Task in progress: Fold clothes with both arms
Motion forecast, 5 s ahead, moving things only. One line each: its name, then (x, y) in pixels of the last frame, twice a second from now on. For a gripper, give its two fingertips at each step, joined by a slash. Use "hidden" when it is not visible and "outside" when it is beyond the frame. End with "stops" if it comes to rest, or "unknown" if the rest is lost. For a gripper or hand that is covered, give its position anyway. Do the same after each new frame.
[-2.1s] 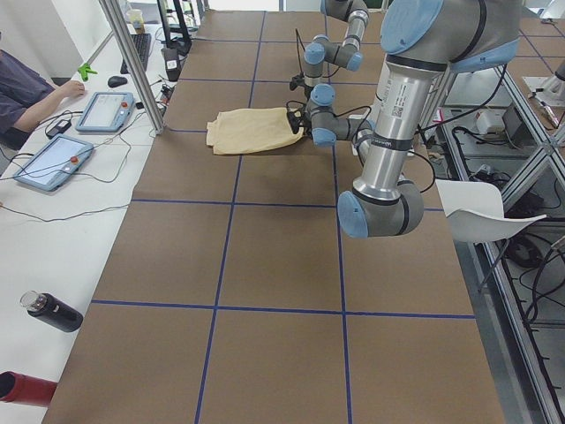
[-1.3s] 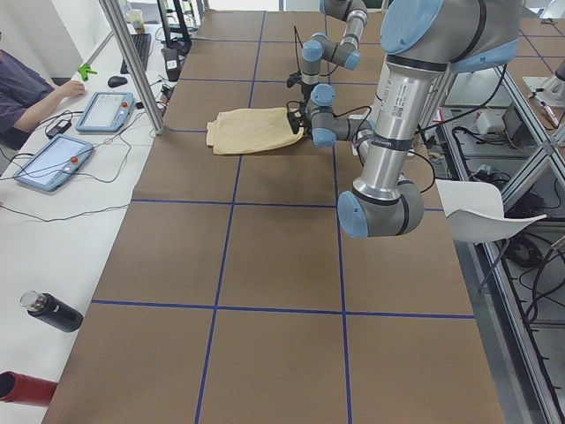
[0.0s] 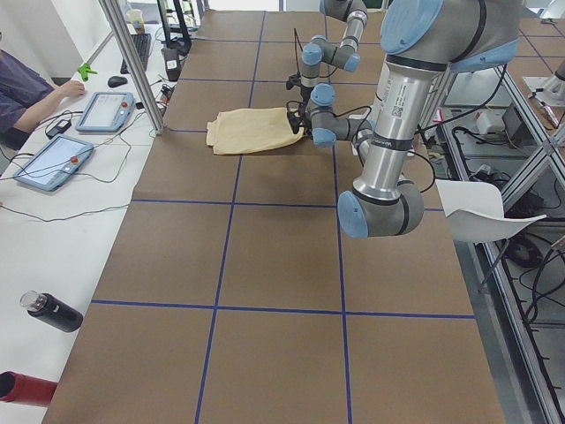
cream-yellow shirt: (254, 130) (254, 130) (254, 130) (254, 130) (255, 130) (256, 130) (259, 129) (267, 128) (272, 127) (270, 128) (266, 128)
robot's left gripper: (306, 134)/(305, 133) (306, 134)/(305, 133) (306, 134)/(305, 133) (306, 134)/(305, 133) (306, 134)/(305, 133) (306, 134)/(305, 133) (306, 132)/(306, 132) (317, 130)/(317, 130) (327, 125)/(327, 125) (314, 116)/(314, 116) (282, 111)/(282, 111)
robot's right gripper: (304, 121)/(312, 111) (305, 122)/(313, 111) (306, 121)/(312, 114) (306, 121)/(312, 114) (307, 121)/(311, 116) (309, 118)/(309, 118) (309, 115)/(309, 114) (321, 112)/(321, 112) (323, 111)/(323, 111) (300, 99)/(300, 99) (278, 94)/(278, 93)

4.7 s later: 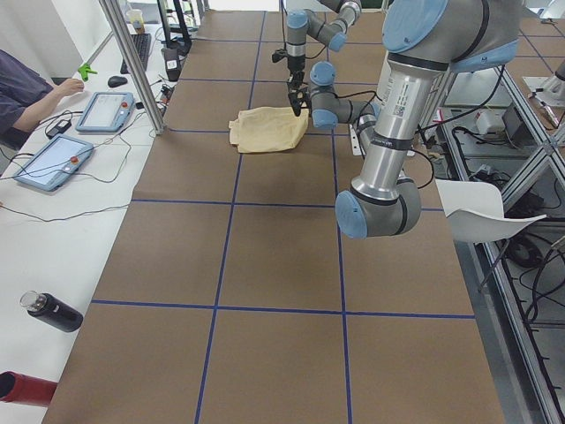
cream-yellow shirt: (268, 128) (264, 128) (259, 129) stops
robot's left gripper: (301, 113)/(301, 113) (266, 114)/(266, 114) (245, 130)/(245, 130) (240, 134)/(240, 133) (239, 134)/(239, 134) (237, 138)/(234, 128) (234, 147)/(229, 127) (230, 157)/(226, 137) (230, 161)/(226, 141) stops
robot's right gripper: (289, 94)/(289, 93) (267, 95)/(268, 95) (253, 101)/(253, 101) (246, 107)/(246, 107) (244, 109)/(245, 109) (236, 105)/(244, 99) (244, 113)/(253, 105) (256, 127)/(260, 116) (255, 132)/(257, 119) (243, 131)/(244, 118) (227, 126)/(229, 113)

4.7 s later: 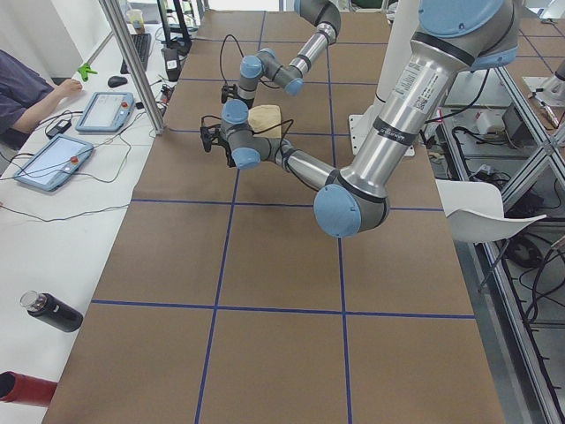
robot's left gripper: (229, 164)/(225, 143) (227, 167)/(222, 146) (226, 169)/(221, 148) (227, 169)/(222, 149) (227, 171)/(222, 150) (227, 172)/(222, 152) (222, 173)/(217, 152) (210, 189)/(211, 166) (193, 223)/(203, 200) (183, 256)/(196, 230) (185, 277)/(204, 252)
robot's right gripper: (234, 129)/(235, 116) (224, 123)/(225, 110) (236, 123)/(236, 110) (246, 129)/(246, 116) (236, 136)/(236, 122) (228, 135)/(228, 122) (219, 125)/(220, 112) (225, 98)/(225, 85) (234, 63)/(234, 51) (244, 32)/(241, 21) (250, 17)/(249, 6)

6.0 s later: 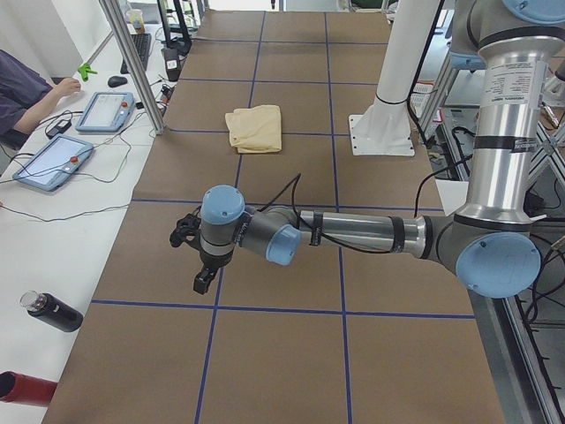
robot's left gripper: (204, 288)/(221, 262) (219, 311)/(235, 282) (232, 322)/(244, 292) (240, 322)/(251, 292) (243, 312)/(254, 282) (244, 312)/(255, 281) (247, 307)/(253, 276) stops
robot's right gripper: (274, 9)/(274, 1) (284, 12)/(285, 4) (286, 12)/(287, 6) (283, 9)/(285, 3) (282, 7)/(285, 0) (282, 8)/(285, 1) stops

